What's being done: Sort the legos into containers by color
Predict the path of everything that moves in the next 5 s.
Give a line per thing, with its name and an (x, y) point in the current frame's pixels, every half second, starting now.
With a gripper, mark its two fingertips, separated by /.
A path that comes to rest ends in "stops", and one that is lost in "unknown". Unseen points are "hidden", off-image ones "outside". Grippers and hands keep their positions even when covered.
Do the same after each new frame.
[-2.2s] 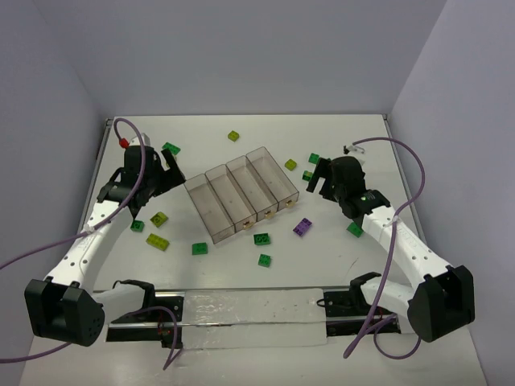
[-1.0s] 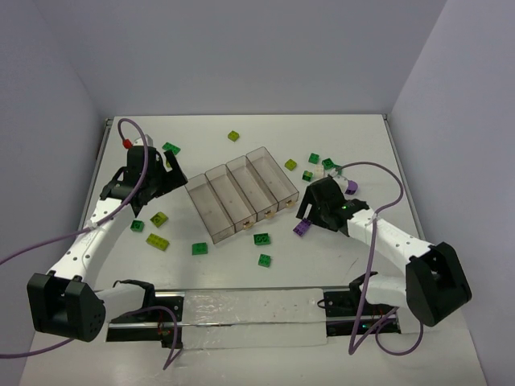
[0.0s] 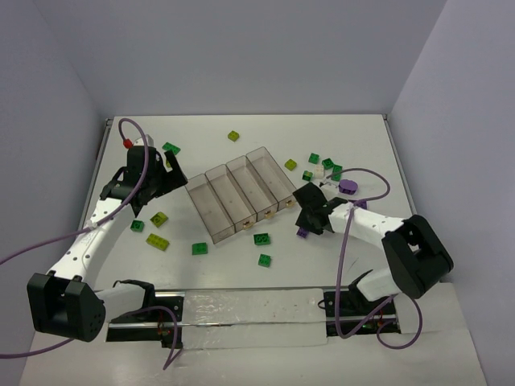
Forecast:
purple rectangular brick: (304, 229) (303, 198) (273, 161) (262, 162) stops
purple rounded brick: (348, 187) (348, 187) hidden (348, 187) (348, 187) (348, 187) (345, 187) (339, 186) (329, 183) stops
robot's right gripper: (302, 224)/(310, 228) (299, 185)/(308, 188) (270, 154)/(279, 155) (256, 153)/(276, 154) (306, 151)/(326, 158) (346, 180)/(365, 193) (340, 177)/(357, 190) (332, 175)/(350, 187) (312, 184)/(333, 191) (317, 178)/(337, 183) (322, 182)/(333, 185)

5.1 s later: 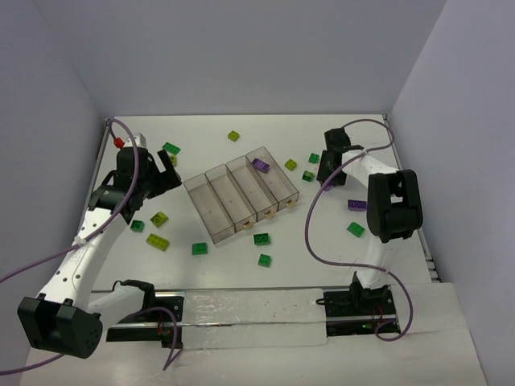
purple rounded brick: (328, 182) (292, 172) (272, 172) (271, 179) stops
purple rectangular brick: (357, 205) (357, 205) (357, 205) hidden (357, 205) (355, 204) (351, 201) (342, 194) (294, 170) (284, 188) (281, 195)
robot's right gripper: (322, 182)/(333, 184) (286, 159)/(298, 160) (261, 169)/(280, 168) (310, 162)/(331, 170) (352, 195)/(367, 212) (349, 192)/(364, 209) (342, 190)/(356, 203) (341, 187)/(348, 193) (284, 153)/(293, 156) (271, 169)/(290, 173) (301, 160)/(317, 166)

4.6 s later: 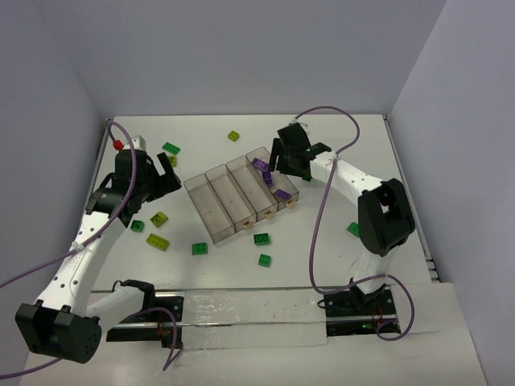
white brick: hidden (318, 170) (318, 170) (317, 171) (305, 174) (268, 176) (250, 184) stops
green brick: (356, 229) (356, 229) (356, 229) (356, 229) (356, 229) hidden hidden (356, 229) (356, 229) (353, 228) (336, 230)
robot's right gripper: (272, 168)/(291, 172) (307, 158)/(323, 165) (311, 169)/(327, 176) (312, 167)/(324, 172) (319, 168)/(328, 171) (262, 161)/(271, 162) (243, 178)/(259, 177) (276, 166)/(297, 169) (357, 210)/(373, 226) (348, 212)/(363, 228) (321, 211)/(340, 221)

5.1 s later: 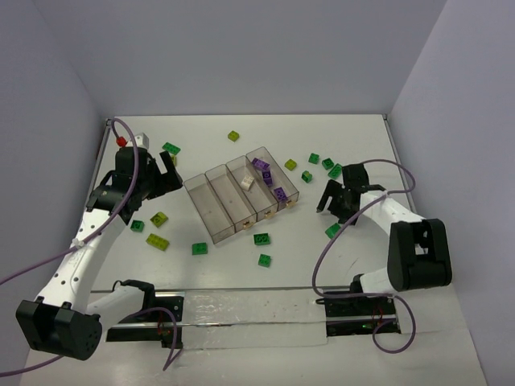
green brick: (333, 231) (333, 231) (333, 230) (325, 215) (285, 186) (239, 179) (221, 182) (223, 186) stops
robot's right gripper: (319, 211)/(339, 221) (337, 209)/(358, 224) (318, 220)/(338, 234) (324, 221)/(332, 226) (293, 175)/(301, 178) (229, 174)/(238, 174) (212, 171)/(229, 170) (246, 183)/(265, 182) (250, 238)/(275, 235) (250, 241)/(269, 238) (257, 227)/(272, 225)

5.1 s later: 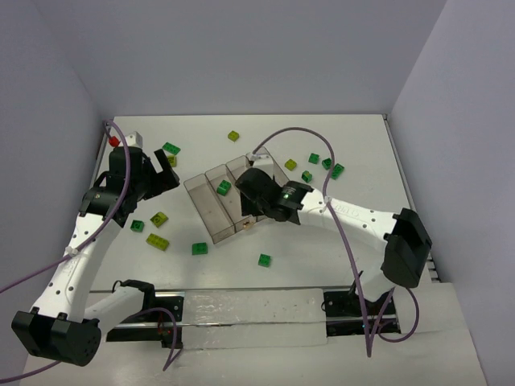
small green square brick: (265, 260) (265, 260) (265, 260) (265, 260) hidden hidden hidden hidden hidden (234, 208) (234, 208)
robot's left gripper: (151, 188)/(177, 177) (149, 188)/(176, 177) (149, 188)/(176, 177) (149, 188)/(176, 177) (150, 188)/(176, 177) (150, 188)/(176, 177) (150, 188)/(177, 177) (162, 210)/(185, 197) (177, 245)/(194, 227) (185, 253)/(197, 234) (190, 260)/(198, 241)
robot's right gripper: (246, 206)/(261, 204) (218, 176)/(232, 174) (211, 179)/(232, 176) (247, 206)/(268, 203) (255, 258)/(272, 245) (258, 265)/(268, 255) (249, 245)/(259, 237) (227, 193)/(239, 189) (226, 198)/(240, 193) (230, 198)/(248, 192) (240, 193)/(259, 188)

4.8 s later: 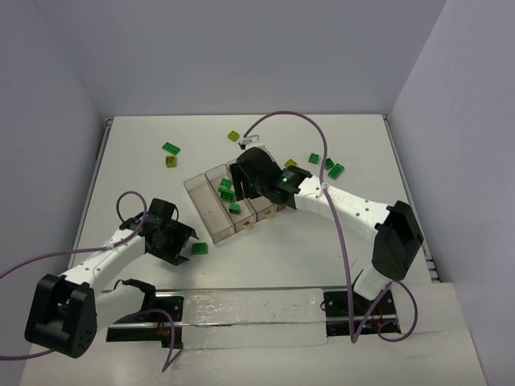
green brick: (200, 249) (201, 250) (201, 251) (187, 223) (201, 183) (215, 171) (217, 180) stops
robot's left gripper: (188, 258)/(197, 239) (193, 262)/(201, 243) (199, 256)/(203, 247) (185, 233)/(188, 223) (195, 184)/(202, 177) (212, 172)/(220, 167) (210, 177)/(229, 164) (207, 169)/(232, 159) (195, 173)/(220, 163) stops
robot's right gripper: (238, 190)/(257, 184) (242, 195)/(261, 190) (243, 198)/(262, 192) (245, 197)/(264, 192) (279, 196)/(301, 195) (296, 203)/(318, 204) (306, 197)/(328, 201) (312, 176)/(324, 179) (304, 174)/(320, 175) (305, 176)/(314, 176) (302, 174)/(316, 175)

